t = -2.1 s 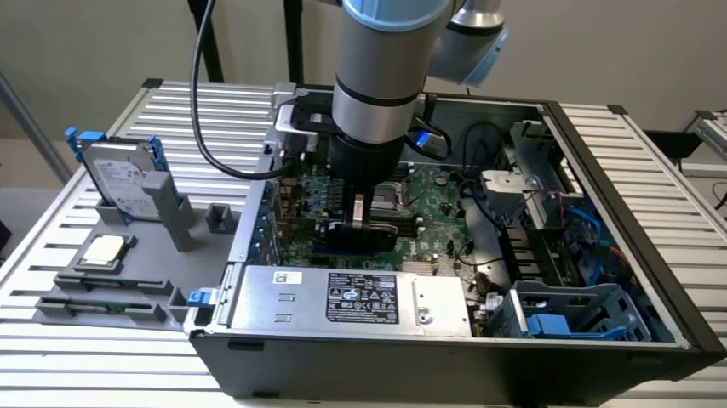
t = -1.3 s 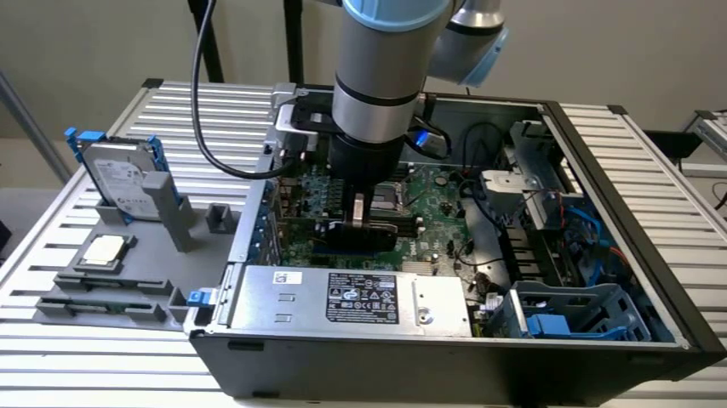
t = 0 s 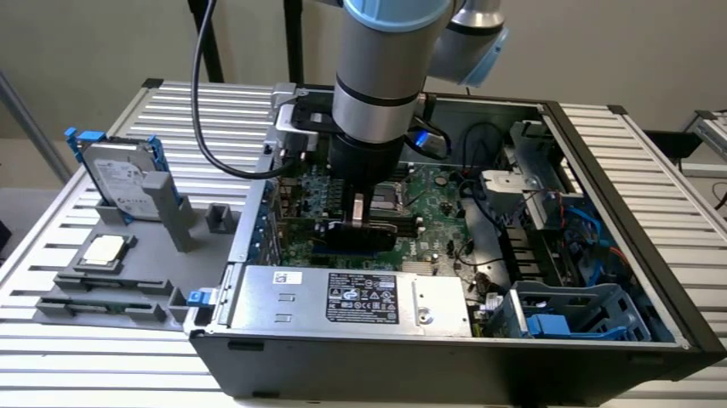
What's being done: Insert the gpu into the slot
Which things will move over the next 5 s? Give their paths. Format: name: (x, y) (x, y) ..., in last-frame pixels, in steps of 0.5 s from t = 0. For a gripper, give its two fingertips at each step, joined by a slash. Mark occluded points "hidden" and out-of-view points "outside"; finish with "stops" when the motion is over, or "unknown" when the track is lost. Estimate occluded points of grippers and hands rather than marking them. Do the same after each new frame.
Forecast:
gripper: (348, 224)/(348, 234) (348, 223)/(348, 233) (348, 224)/(348, 234) (348, 225)/(347, 235) (348, 226)/(348, 236) (348, 226)/(347, 237) (348, 216)/(347, 230) (348, 206)/(348, 220) (346, 209)/(346, 210) (343, 211)/(343, 211) (342, 215)/(342, 216)

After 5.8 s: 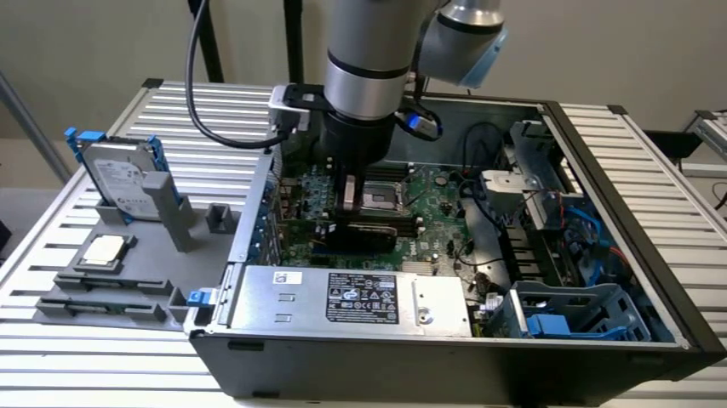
gripper: (341, 220)/(341, 220) (340, 222)/(340, 223) (340, 220)/(340, 220) (340, 214)/(340, 214) (331, 214)/(331, 214) (320, 214)/(320, 214) (310, 215)/(310, 215) (302, 216)/(302, 216) (298, 216)/(298, 216) (296, 214)/(296, 215) (291, 213)/(291, 213)

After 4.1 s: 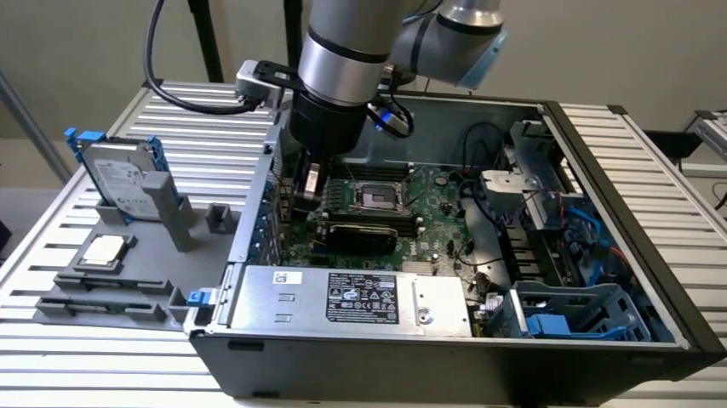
gripper: (298, 216)/(298, 216) (295, 214)/(295, 214) (290, 213)/(290, 213) (286, 211)/(286, 211) stops

